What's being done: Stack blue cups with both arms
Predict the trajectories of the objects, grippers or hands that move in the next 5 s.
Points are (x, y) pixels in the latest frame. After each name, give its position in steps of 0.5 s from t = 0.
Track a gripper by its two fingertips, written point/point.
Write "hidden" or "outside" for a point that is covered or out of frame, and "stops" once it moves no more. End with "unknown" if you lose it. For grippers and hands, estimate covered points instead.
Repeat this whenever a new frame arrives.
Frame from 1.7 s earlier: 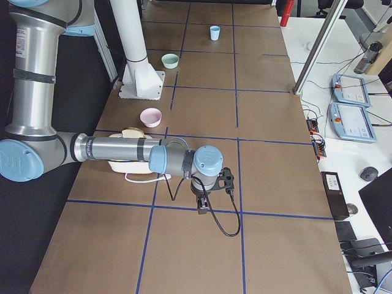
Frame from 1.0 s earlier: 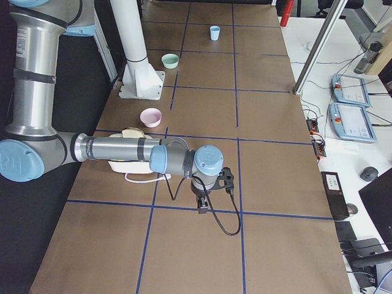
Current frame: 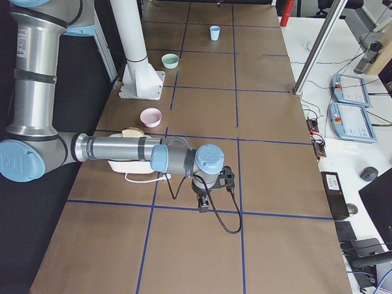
light blue cup: (215, 33) (215, 33) (215, 33) (216, 34) (218, 36) (220, 38) (221, 56) (217, 70) (211, 82) stops
robot's left gripper: (223, 6)/(220, 10) (219, 20)/(218, 25) (216, 25)/(215, 30) (214, 29)/(214, 33) (214, 33)/(214, 33) (219, 37)/(219, 37) (221, 53)/(221, 53) (213, 70)/(213, 70) (208, 78)/(208, 78) (208, 72)/(209, 78) (214, 45)/(212, 52)

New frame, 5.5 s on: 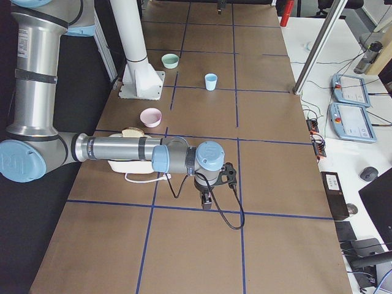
light blue cup: hidden hidden hidden (208, 164) (208, 164) (208, 164) (214, 142) (222, 113) (222, 93) (216, 81) (211, 71)
robot's left gripper: (224, 11)/(220, 17) outside/(215, 1) outside/(214, 0) stops
robot's right gripper: (200, 183)/(204, 205) (204, 174)/(207, 194) (209, 161)/(209, 179) (207, 163)/(208, 180) (203, 166)/(205, 182) (208, 167)/(209, 173) (213, 161)/(213, 162) (222, 124)/(222, 124) (220, 87)/(220, 88) (213, 74)/(213, 74) (208, 75)/(208, 76)

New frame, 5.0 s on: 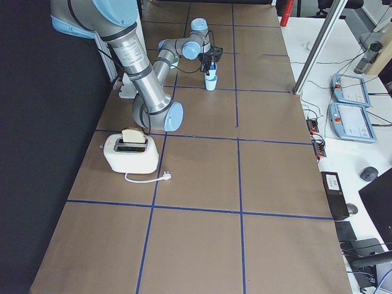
light blue cup: (211, 70) (211, 75) (211, 80) stops
robot's right gripper: (208, 75)/(208, 76) (209, 74)/(207, 78) (218, 70)/(213, 81) (231, 85)/(229, 97) (234, 126)/(237, 141) (212, 167)/(217, 187) (198, 182)/(200, 202) (195, 184)/(197, 205) stops

